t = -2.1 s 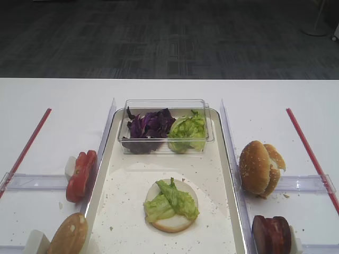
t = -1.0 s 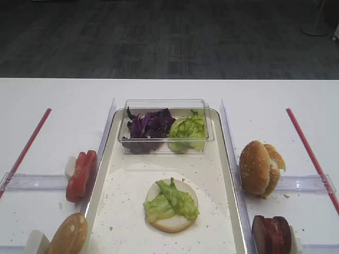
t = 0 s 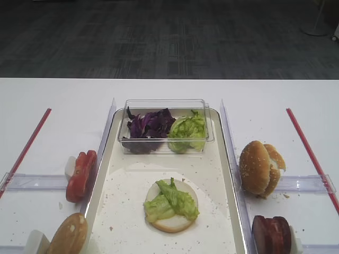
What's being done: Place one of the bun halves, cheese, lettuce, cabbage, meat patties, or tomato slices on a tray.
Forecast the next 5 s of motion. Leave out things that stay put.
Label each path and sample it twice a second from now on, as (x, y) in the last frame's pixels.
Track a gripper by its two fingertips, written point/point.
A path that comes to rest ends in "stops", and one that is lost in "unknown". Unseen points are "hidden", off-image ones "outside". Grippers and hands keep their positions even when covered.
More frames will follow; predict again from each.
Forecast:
robot's left gripper: outside outside outside outside outside/(2, 152) (0, 154)/(29, 154) (67, 166)/(95, 166) (79, 167)/(108, 165) (80, 173)/(107, 172) (81, 171)/(102, 171) (84, 161)/(104, 161)

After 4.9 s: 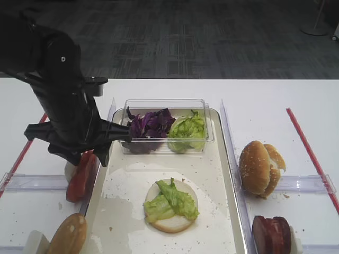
red tomato slice: (85, 175) (85, 175) (85, 175) (84, 175) (83, 175) (84, 173) (87, 162) (134, 168) (170, 169) (179, 175) (178, 198)
robot's left gripper: (83, 163)/(104, 163) (86, 165)/(106, 165) (85, 172)/(102, 172) (85, 172)/(97, 172) (88, 172)/(90, 172) (88, 170)/(89, 170) (84, 157)/(85, 157) (131, 167)/(133, 167) (172, 166)/(173, 166) (179, 171)/(180, 171) (179, 195)/(180, 195)

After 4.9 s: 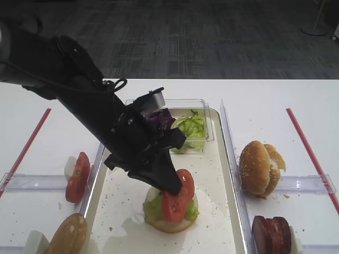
red tomato slice: (178, 196) (177, 202) (170, 205) (167, 206) stops
robot's left gripper: (179, 194)/(180, 194) (178, 200)/(179, 200) (163, 202)/(185, 199) (159, 202)/(182, 199) (156, 195)/(182, 192) (153, 194)/(180, 191) (156, 174)/(184, 170) (149, 157)/(178, 153) (82, 158)/(111, 167) (63, 155)/(93, 165) (1, 141)/(34, 142)

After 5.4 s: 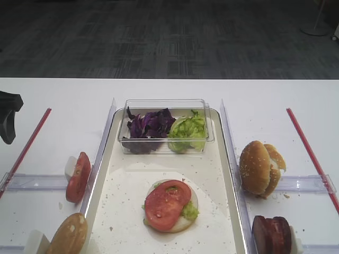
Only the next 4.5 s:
robot's left gripper: outside/(4, 139) outside outside outside outside stops

